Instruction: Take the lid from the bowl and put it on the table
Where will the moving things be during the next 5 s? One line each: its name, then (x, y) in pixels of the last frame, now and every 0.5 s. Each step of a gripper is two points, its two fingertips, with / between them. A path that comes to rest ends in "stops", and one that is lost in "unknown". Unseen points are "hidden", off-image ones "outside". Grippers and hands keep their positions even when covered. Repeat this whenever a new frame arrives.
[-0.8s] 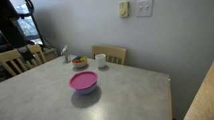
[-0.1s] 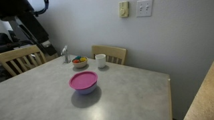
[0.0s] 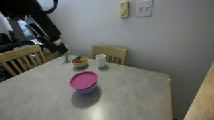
gripper: (66, 50)/(56, 51) (95, 55)/(77, 56) (100, 59)/(82, 60) (97, 67)/(81, 64) (99, 76)/(86, 72) (97, 79)/(86, 74) (100, 84)/(89, 79) (101, 83)/(90, 79) (99, 83)/(94, 81) (98, 82)/(96, 81) (98, 81)/(97, 80)

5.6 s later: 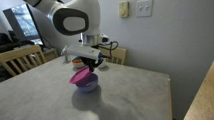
pink plastic lid: (81, 75) (69, 68) (64, 63) (64, 66) (65, 70) (66, 73) (65, 76) (64, 78) (62, 79) stops
gripper: (93, 71)/(91, 71) (83, 64)/(81, 64) (77, 58)/(75, 57) (75, 59)/(74, 59) (76, 64)/(75, 64) (77, 68)/(76, 68) (75, 67)/(73, 68) (74, 67)/(69, 68) (82, 60)/(72, 63) (79, 45)/(67, 48) (75, 41)/(62, 44)

